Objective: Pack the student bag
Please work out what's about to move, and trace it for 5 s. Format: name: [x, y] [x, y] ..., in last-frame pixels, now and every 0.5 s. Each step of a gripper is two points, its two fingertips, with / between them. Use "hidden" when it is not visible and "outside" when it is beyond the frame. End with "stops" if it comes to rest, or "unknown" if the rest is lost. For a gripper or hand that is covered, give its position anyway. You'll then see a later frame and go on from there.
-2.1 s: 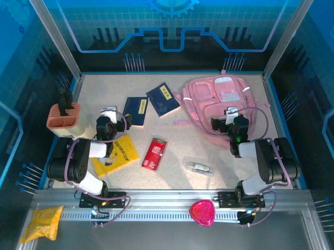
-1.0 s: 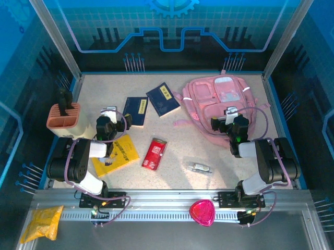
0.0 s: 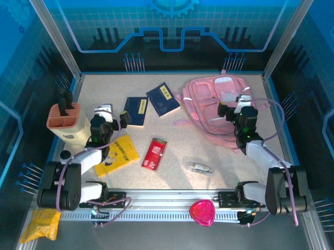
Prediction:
pink backpack: [219, 109] [219, 109] [218, 109] [215, 107] [211, 105] [209, 106] [207, 107] [206, 108] [205, 108] [202, 104] [200, 101]
dark blue notebook: [163, 99] [163, 99] [163, 99] [163, 99] [162, 99] [160, 97] [159, 96] [158, 94] [158, 94] [154, 89] [151, 85]
robot's left gripper: [106, 112]/[124, 112] [100, 117]/[115, 110] [120, 133]/[133, 124] [143, 140]/[158, 134] [150, 132]/[164, 126] [162, 134]/[177, 129] [170, 133]/[185, 129] [163, 132]/[178, 126] [189, 138]/[204, 133] [178, 125]/[192, 119] [168, 118]/[183, 112]
robot's right gripper: [223, 103]/[242, 105] [234, 113]/[247, 124] [231, 128]/[245, 140] [225, 133]/[236, 141] [190, 134]/[204, 140] [213, 122]/[228, 131] [199, 123]/[215, 129] [182, 129]/[197, 135] [216, 114]/[229, 124] [223, 111]/[235, 123] [225, 118]/[232, 126]

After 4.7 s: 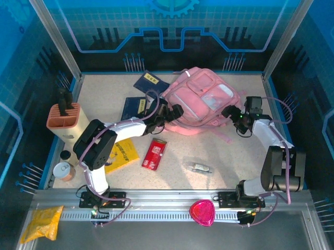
pink backpack: [200, 101] [200, 100] [199, 100] [208, 102] [214, 103] [215, 103] [216, 104] [216, 104] [216, 105] [216, 105] [211, 105]
robot's left gripper: [167, 118]/[181, 111] [173, 123]/[188, 118] [179, 130]/[194, 125] [191, 135]/[203, 132] [187, 113]/[199, 110] [201, 128]/[214, 131] [208, 129]/[220, 137] [212, 125]/[217, 128] [205, 125]/[205, 125] [198, 123]/[198, 123] [199, 124]/[199, 124]
robot's right gripper: [224, 114]/[235, 125] [225, 118]/[230, 124] [227, 118]/[227, 118] [231, 123]/[231, 123] [230, 124]/[230, 124] [227, 125]/[227, 125] [226, 126]/[226, 126] [225, 125]/[225, 125] [224, 126]/[224, 126] [225, 126]/[225, 126] [229, 118]/[229, 118]

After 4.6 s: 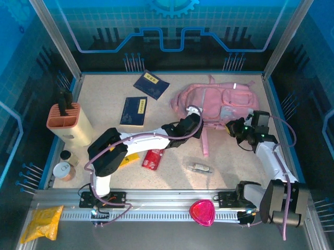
pink backpack: [216, 105] [210, 105] [203, 106] [201, 106] [204, 105] [206, 104] [207, 105] [206, 106] [205, 106] [202, 105] [200, 105]
robot's left gripper: [196, 122]/[196, 122] [203, 126]/[203, 126] [206, 130]/[206, 130] [206, 131]/[206, 131] [205, 131]/[205, 131] [189, 130]/[190, 130] [197, 126]/[198, 126] [197, 129]/[198, 129] [197, 130]/[197, 130] [193, 131]/[194, 131] [184, 126]/[184, 126]
robot's right gripper: [226, 125]/[226, 125] [230, 113]/[231, 116] [227, 116]/[232, 126] [209, 128]/[212, 135] [215, 127]/[215, 128] [224, 122]/[224, 122] [226, 109]/[229, 117] [208, 125]/[214, 135] [205, 129]/[207, 132] [210, 130]/[210, 130] [217, 120]/[217, 120]

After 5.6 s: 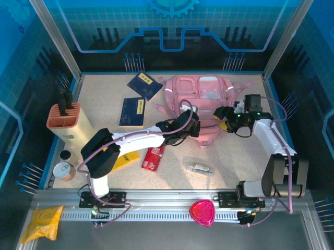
robot's left gripper: [196, 125]/[197, 125] [199, 126]/[199, 126] [199, 127]/[199, 127] [193, 129]/[194, 129] [179, 121]/[179, 121] [170, 112]/[170, 112] [161, 109]/[167, 107] [143, 124]/[153, 121] [120, 140]/[135, 133] [125, 141]/[140, 134] [136, 148]/[151, 146]
robot's right gripper: [213, 115]/[219, 124] [205, 125]/[211, 132] [208, 131]/[208, 131] [217, 131]/[217, 131] [223, 131]/[223, 131] [223, 133]/[223, 133] [221, 130]/[222, 131] [195, 127]/[204, 130] [174, 137]/[188, 135] stops

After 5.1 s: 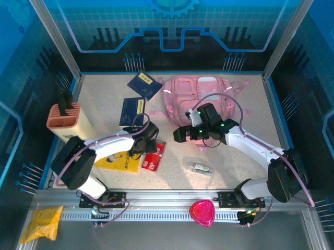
yellow picture book: [118, 156] [122, 157] [122, 157] [126, 155] [131, 153] [132, 152] [134, 152] [133, 152] [135, 152] stops
red stationery pack: [154, 155] [154, 155] [154, 155] [157, 155] [161, 156] [164, 156] [166, 156] stops
robot's left gripper: [137, 152]/[152, 150] [124, 154]/[137, 146] [100, 171]/[110, 156] [110, 165]/[117, 156] [121, 153]/[130, 147] [116, 151]/[126, 144] [114, 162]/[123, 153] [119, 159]/[127, 152] [121, 159]/[128, 153] stops
robot's right gripper: [175, 137]/[188, 134] [172, 142]/[185, 138] [161, 147]/[174, 142] [162, 147]/[174, 142] [151, 153]/[161, 147] [142, 148]/[155, 142] [140, 164]/[151, 157] [143, 155]/[155, 151] [139, 152]/[150, 149] [138, 153]/[149, 150] [137, 150]/[148, 148]

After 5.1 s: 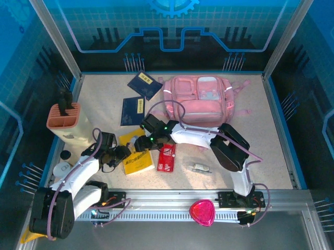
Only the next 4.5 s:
yellow picture book: [136, 152] [137, 152] [137, 152] [138, 144] [144, 128] [152, 117] [154, 117] [159, 114] [169, 108] [168, 107]
robot's left gripper: [123, 159]/[129, 154] [123, 159]/[129, 154] [123, 160]/[129, 154] [121, 150]/[130, 142] [121, 138]/[131, 127] [138, 131]/[143, 123] [143, 126]/[144, 124] [146, 122]/[147, 121] [158, 114]/[159, 113] [157, 116]/[158, 115]
robot's right gripper: [138, 150]/[148, 148] [145, 152]/[150, 152] [144, 151]/[146, 151] [144, 148]/[144, 148] [156, 125]/[156, 125] [164, 118]/[164, 118] [167, 117]/[167, 117] [170, 119]/[174, 124] [171, 120]/[176, 129] [179, 117]/[180, 121]

